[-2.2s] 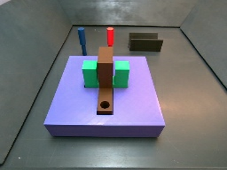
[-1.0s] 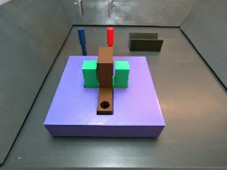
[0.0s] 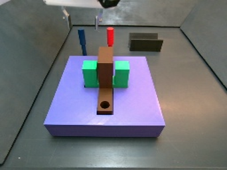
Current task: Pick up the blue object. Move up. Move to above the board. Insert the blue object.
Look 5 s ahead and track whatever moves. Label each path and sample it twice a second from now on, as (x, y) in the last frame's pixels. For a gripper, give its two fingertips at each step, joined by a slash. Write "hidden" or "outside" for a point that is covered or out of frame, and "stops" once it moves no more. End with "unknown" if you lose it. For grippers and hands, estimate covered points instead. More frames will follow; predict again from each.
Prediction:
blue hexagonal peg: (83, 41) (83, 41) (83, 41) (83, 41) (83, 41) (83, 39) (82, 39) (84, 36) (83, 27) (82, 20) hidden
gripper: (95, 30)/(70, 28) (95, 34)/(71, 33) (95, 36)/(70, 35) (95, 36)/(70, 35) (95, 36)/(71, 34) (89, 34)/(78, 34) (87, 33)/(76, 32) (88, 31)/(77, 30) (88, 22)/(77, 22) outside outside

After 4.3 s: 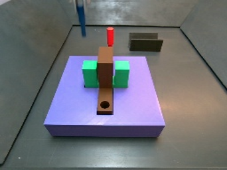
blue hexagonal peg: (82, 20) hidden hidden (106, 0) (104, 5) (105, 27) (106, 53) (106, 75) (105, 80) (105, 84) (105, 88)
gripper: (87, 8)/(75, 8) outside outside outside outside (119, 7)/(89, 6) (122, 41)/(95, 39) (118, 68)/(95, 66) (116, 74)/(93, 72) (115, 78)/(93, 75) (116, 82)/(95, 79)

